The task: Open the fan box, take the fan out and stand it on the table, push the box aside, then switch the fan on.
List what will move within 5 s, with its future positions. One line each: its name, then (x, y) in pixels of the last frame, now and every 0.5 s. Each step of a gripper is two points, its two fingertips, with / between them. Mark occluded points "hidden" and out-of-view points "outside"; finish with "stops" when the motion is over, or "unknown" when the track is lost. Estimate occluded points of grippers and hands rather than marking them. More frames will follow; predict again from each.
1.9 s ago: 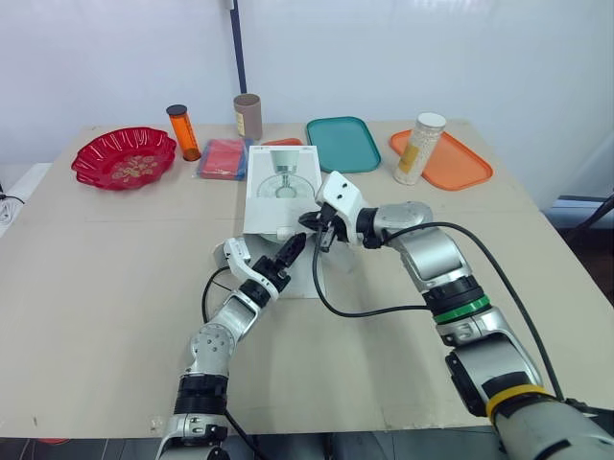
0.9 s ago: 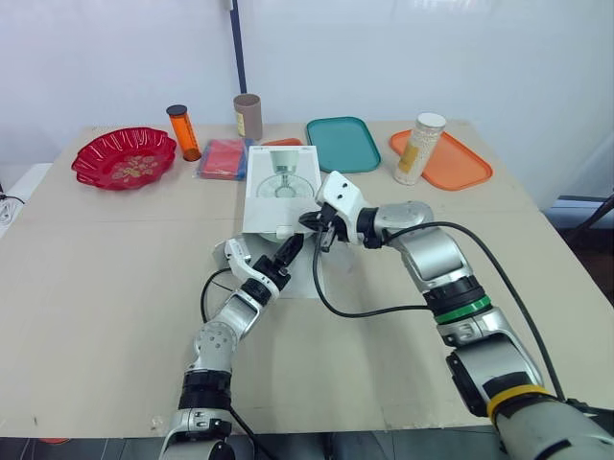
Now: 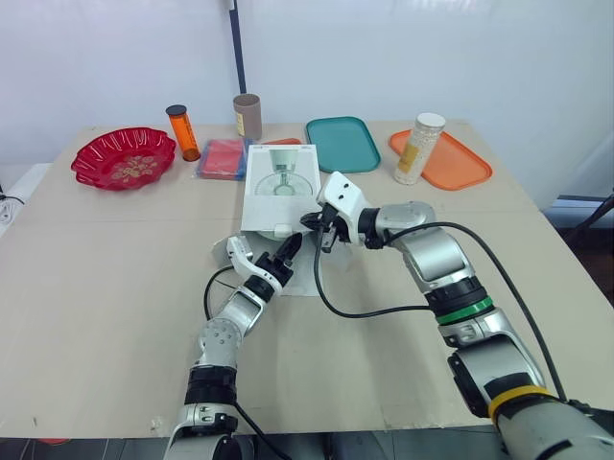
left gripper: (299, 232)/(301, 236) (296, 232)/(299, 236) (293, 230)/(296, 235) (290, 228)/(293, 234) (284, 233)/(286, 239) (274, 244)/(276, 248) (271, 249)/(274, 253) (279, 234)/(282, 239) (286, 235)/(288, 239) (285, 233)/(287, 237) (283, 230)/(285, 235)

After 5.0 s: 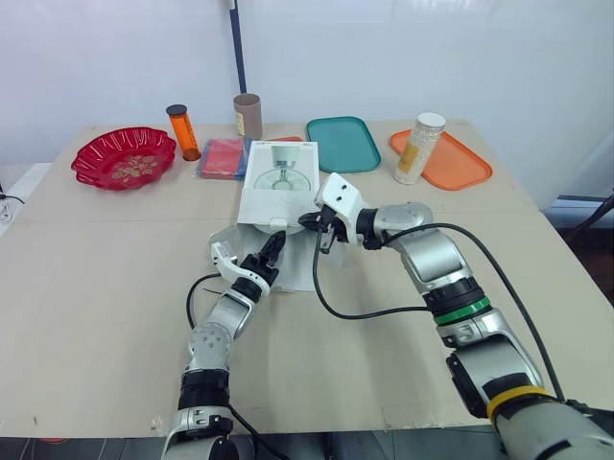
mint green desk fan: (280, 195) (281, 193) (282, 192) (282, 192) (281, 194) (280, 197) (276, 200) (272, 214) (272, 221) stops
left gripper: (283, 230)/(285, 235) (284, 222)/(287, 228) (285, 219)/(287, 224) (284, 222)/(287, 226) (283, 224)/(286, 228) (279, 228)/(281, 232) (271, 230)/(273, 234) (267, 249)/(268, 254) (266, 262)/(267, 266) (262, 254)/(263, 262) (258, 248)/(258, 258)
right gripper: (297, 219)/(298, 222) (298, 220)/(299, 223) (300, 223)/(301, 226) (303, 226)/(304, 229) (297, 225)/(298, 228) (288, 220)/(289, 223) (295, 205)/(295, 208) stops

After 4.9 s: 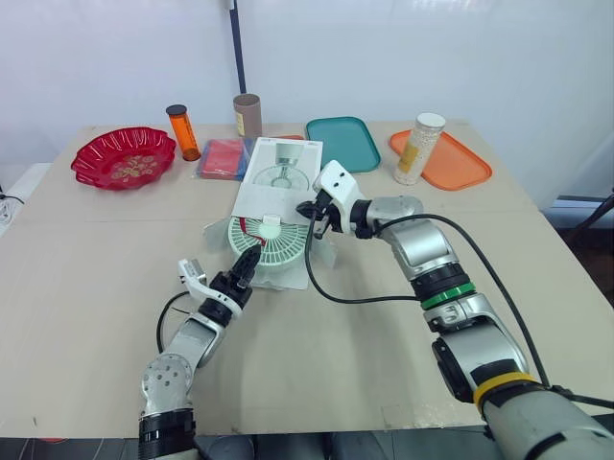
mint green desk fan: (272, 222) (268, 237) (260, 255) stops
left gripper: (259, 244)/(260, 255) (252, 260)/(252, 271) (243, 280)/(241, 289) (214, 290)/(221, 297) (171, 285)/(190, 304) (173, 255)/(190, 297) (192, 249)/(202, 290) (209, 245)/(213, 283) (225, 250)/(221, 281) (239, 254)/(229, 279) (246, 258)/(233, 281)
right gripper: (296, 207)/(296, 210) (294, 207)/(295, 210) (291, 209)/(291, 211) (286, 209)/(287, 212) (291, 211)/(292, 214) (303, 223)/(304, 226) (314, 253)/(315, 256) (324, 276)/(324, 279) (327, 274)/(327, 277) stops

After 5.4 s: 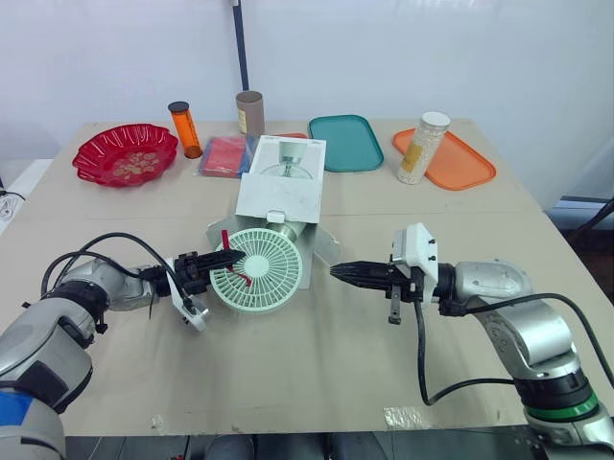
mint green desk fan: (262, 258) (256, 276) (244, 295) (230, 294) (193, 262) (144, 236) (96, 221) (70, 226) stops
left gripper: (246, 254)/(233, 277) (238, 273)/(225, 297) (223, 287)/(209, 322) (205, 285)/(196, 327) (158, 251)/(179, 284) (102, 231)/(137, 259) (50, 222)/(92, 246) (24, 226)/(64, 247) (27, 222)/(67, 243) (20, 213)/(92, 257) (13, 200)/(95, 248)
right gripper: (330, 269)/(330, 272) (327, 264)/(328, 268) (325, 264)/(326, 267) (316, 262)/(316, 266) (309, 256)/(309, 262) (302, 256)/(302, 262) (295, 260)/(296, 264) stops

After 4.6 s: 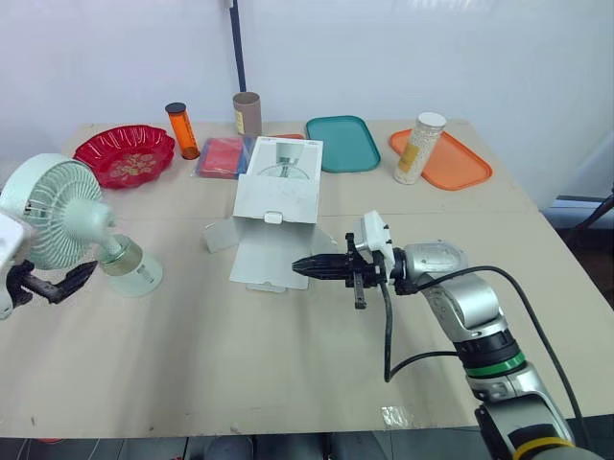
white cardboard fan box: (277, 203) (277, 203) (277, 203) (277, 203) (277, 203) (277, 203) (277, 203) (277, 202) (276, 200) (285, 200) (306, 216)
left gripper: (17, 211)/(98, 261) (11, 197)/(94, 244) (2, 183)/(58, 211) (3, 152)/(71, 175) (130, 192)/(177, 224) (187, 244)/(221, 273) (196, 260)/(228, 289) (196, 264)/(228, 292) (194, 264)/(227, 292) (194, 267)/(226, 295) (196, 271)/(229, 300)
right gripper: (292, 264)/(293, 269) (293, 263)/(293, 267) (289, 261)/(290, 266) (290, 261)/(291, 265) (298, 251)/(299, 255) (311, 250)/(311, 254) (325, 229)/(315, 245) (323, 222)/(312, 238) (311, 229)/(305, 235) (321, 228)/(317, 233) (351, 237)/(348, 242)

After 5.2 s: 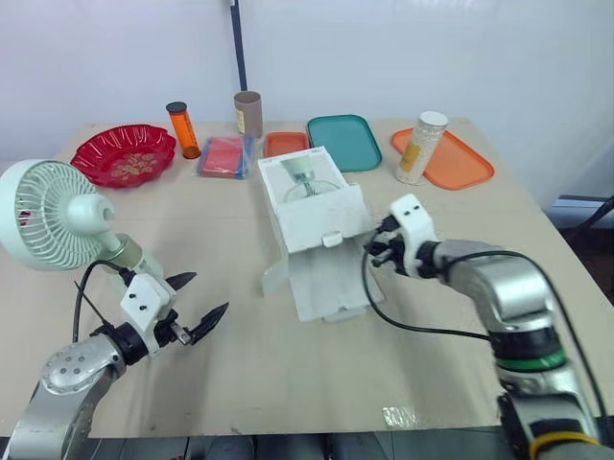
white cardboard fan box: (318, 226) (385, 243) (425, 249) (432, 248) stops
mint green desk fan: (73, 227) (73, 227) (75, 227) (74, 227) (73, 227) (73, 227) (73, 227) (73, 227) (73, 227) (70, 227) (93, 218)
left gripper: (197, 273)/(229, 303) (205, 277)/(235, 307) (211, 276)/(239, 307) (213, 274)/(240, 306) (215, 272)/(243, 306) (196, 272)/(233, 304) (68, 262)/(136, 270) (7, 260)/(75, 256) (1, 250)/(69, 243) (9, 243)/(69, 237) (48, 239)/(92, 233)
right gripper: (367, 242)/(365, 247) (444, 254)/(441, 259) (484, 266)/(480, 273) (512, 227)/(486, 250) (428, 168)/(399, 209) (321, 205)/(302, 246) (284, 213)/(270, 253) (279, 221)/(266, 261) (280, 226)/(267, 267) (282, 227)/(268, 269) (275, 220)/(259, 261)

